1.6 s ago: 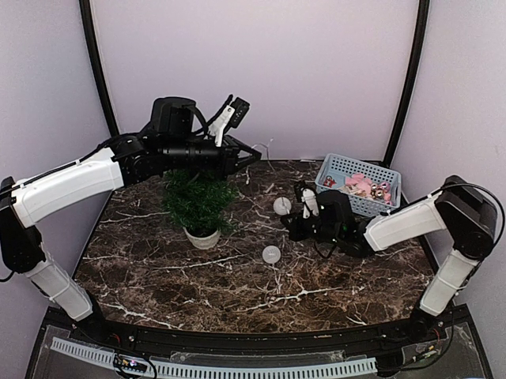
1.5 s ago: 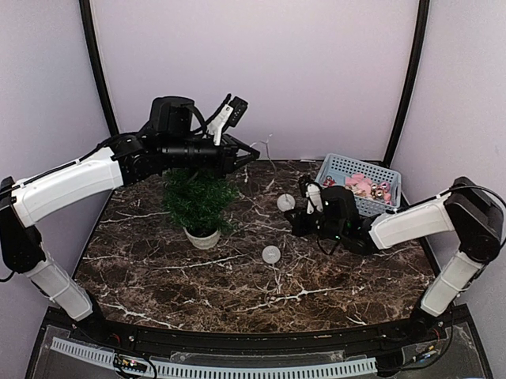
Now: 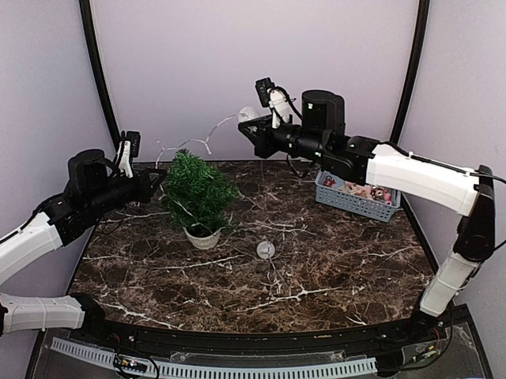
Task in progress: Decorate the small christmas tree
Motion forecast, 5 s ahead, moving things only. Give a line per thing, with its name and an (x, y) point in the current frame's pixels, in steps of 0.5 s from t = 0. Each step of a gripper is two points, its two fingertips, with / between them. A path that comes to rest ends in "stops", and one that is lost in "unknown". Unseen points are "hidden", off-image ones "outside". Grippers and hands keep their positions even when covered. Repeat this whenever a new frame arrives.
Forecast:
string lights with white balls: (231, 183) (234, 192) (237, 200) (240, 213) (242, 218) (244, 224) (244, 229) (245, 232) (244, 231) (258, 230) (271, 228)
robot's left gripper: (164, 172)/(165, 172) (154, 177)/(154, 177) (161, 186)/(161, 186) (165, 187)/(169, 185) (140, 175)/(155, 172) (152, 191)/(168, 194) (164, 198)/(177, 203) (168, 199)/(181, 206) (169, 199)/(182, 206) (168, 198)/(182, 205) (185, 190)/(200, 200)
robot's right gripper: (240, 127)/(240, 127) (216, 127)/(216, 127) (227, 130)/(227, 130) (241, 164)/(241, 164) (246, 161)/(246, 161) (238, 195)/(238, 195) (231, 210)/(238, 209) (264, 198)/(283, 197) (257, 245)/(275, 244) (263, 250)/(266, 250) (293, 231)/(293, 231)

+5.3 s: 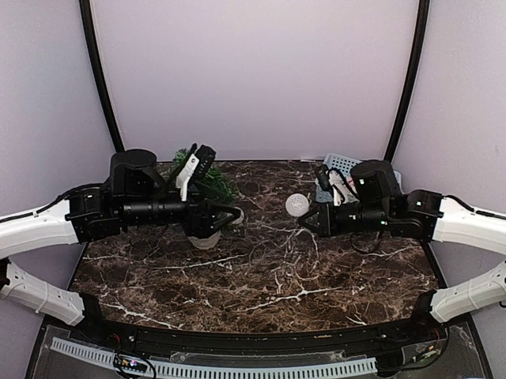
string lights with white balls: (278, 227) (282, 210) (277, 205) (233, 204) (182, 188) (173, 187) (161, 189) (166, 195) (168, 213) (174, 239) (173, 243)
robot's left gripper: (225, 197)/(239, 214) (274, 226)/(293, 246) (278, 220)/(279, 221) (212, 198)/(212, 198) (148, 155)/(149, 156) (138, 146)/(139, 146) (116, 124)/(117, 124) (128, 127)/(129, 127) (123, 180)/(129, 179) (126, 216)/(134, 214) (126, 260)/(142, 249)
robot's right gripper: (300, 221)/(300, 221) (287, 198)/(288, 198) (285, 194)/(285, 194) (249, 195)/(249, 195) (177, 165)/(177, 165) (160, 162)/(161, 162) (165, 184)/(184, 172) (188, 165)/(210, 154) (197, 184)/(219, 172) (206, 185)/(227, 174) (222, 205)/(241, 194)

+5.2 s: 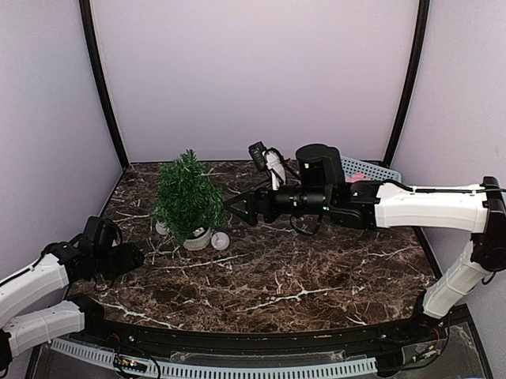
string lights with white balls: (172, 245) (173, 245) (173, 245) (171, 241) (157, 220) (162, 210) (166, 209) (165, 200) (169, 189) stops
robot's left gripper: (125, 266)/(143, 256) (115, 264)/(127, 254) (115, 272)/(123, 265) (116, 255)/(117, 254) (98, 132)/(98, 132) (135, 108)/(136, 108) (158, 114)/(158, 114) (149, 150)/(158, 157) (153, 163)/(161, 167) (154, 149)/(160, 155) (160, 136)/(162, 143)
robot's right gripper: (224, 205)/(244, 194) (225, 205)/(245, 193) (226, 205)/(246, 194) (229, 201)/(250, 191) (204, 151)/(226, 139) (155, 155)/(174, 139) (145, 162)/(153, 154) (149, 127)/(149, 127) (154, 94)/(154, 94) (154, 99)/(155, 99) (152, 105)/(153, 105)

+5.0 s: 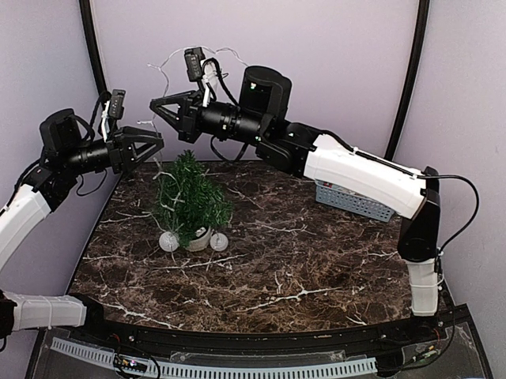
string lights with white balls: (172, 189) (172, 184) (172, 178) (171, 174) (180, 180) (185, 185) (180, 185) (170, 188) (174, 191) (177, 193) (179, 195)
robot's left gripper: (161, 137)/(162, 143) (163, 134)/(163, 134) (150, 101)/(150, 101) (148, 96)/(148, 96) (144, 101)/(144, 101) (147, 107)/(148, 107) (145, 109)/(145, 109) (151, 103)/(151, 103) (160, 108)/(160, 109) (163, 111)/(163, 111) (166, 113)/(166, 114)
robot's right gripper: (152, 105)/(153, 105) (155, 105)/(155, 105) (163, 147)/(180, 135) (162, 148)/(168, 141) (171, 143)/(171, 143) (181, 140)/(181, 139) (182, 138)/(183, 138) (173, 132)/(183, 124) (162, 136)/(170, 130) (158, 139)/(169, 132) (165, 130)/(166, 129)

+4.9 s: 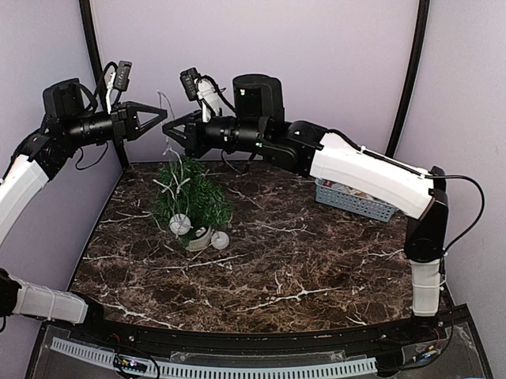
string lights with white balls: (179, 195) (179, 194) (167, 171) (158, 175) (158, 176) (159, 175) (159, 185) (163, 180) (180, 145) (189, 134) (192, 125)
robot's left gripper: (166, 114)/(166, 114) (156, 109)/(157, 109) (127, 90)/(128, 90) (112, 87)/(113, 87) (121, 82)/(121, 83) (136, 79)/(136, 79) (155, 90)/(155, 90) (159, 108)/(161, 124) (158, 155)/(171, 170) (162, 151)/(176, 166) (169, 142)/(177, 150)
robot's right gripper: (165, 129)/(165, 129) (176, 133)/(176, 133) (189, 138)/(189, 138) (185, 173)/(185, 173) (174, 183)/(189, 160) (153, 139)/(180, 120) (149, 141)/(159, 132) (160, 117)/(160, 117) (178, 52)/(178, 52) (179, 51)/(179, 51) (193, 44)/(193, 44)

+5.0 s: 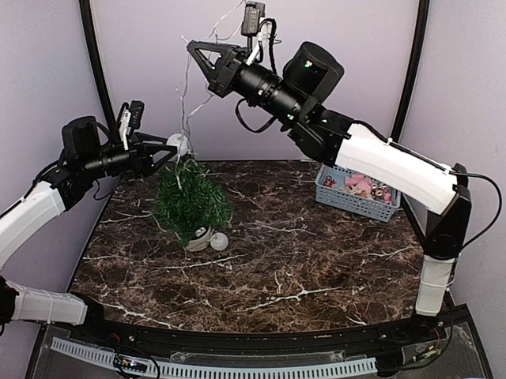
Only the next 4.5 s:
string lights with white balls: (191, 125) (194, 125) (183, 118) (169, 112) (171, 108) (196, 112) (245, 138) (268, 149) (269, 156) (269, 159)
robot's left gripper: (169, 143)/(176, 150) (180, 141)/(187, 150) (166, 132)/(175, 136) (117, 97)/(131, 99) (122, 63)/(137, 65) (166, 81)/(179, 86) (192, 97)/(208, 104) (140, 130)/(165, 129) (125, 224)/(145, 211) (153, 245)/(164, 240)
robot's right gripper: (191, 46)/(191, 46) (196, 41)/(196, 41) (197, 43)/(197, 43) (190, 52)/(190, 52) (204, 52)/(204, 52) (243, 76)/(243, 76) (285, 72)/(285, 72) (299, 83)/(300, 83) (300, 85)/(300, 85) (298, 88)/(298, 88)

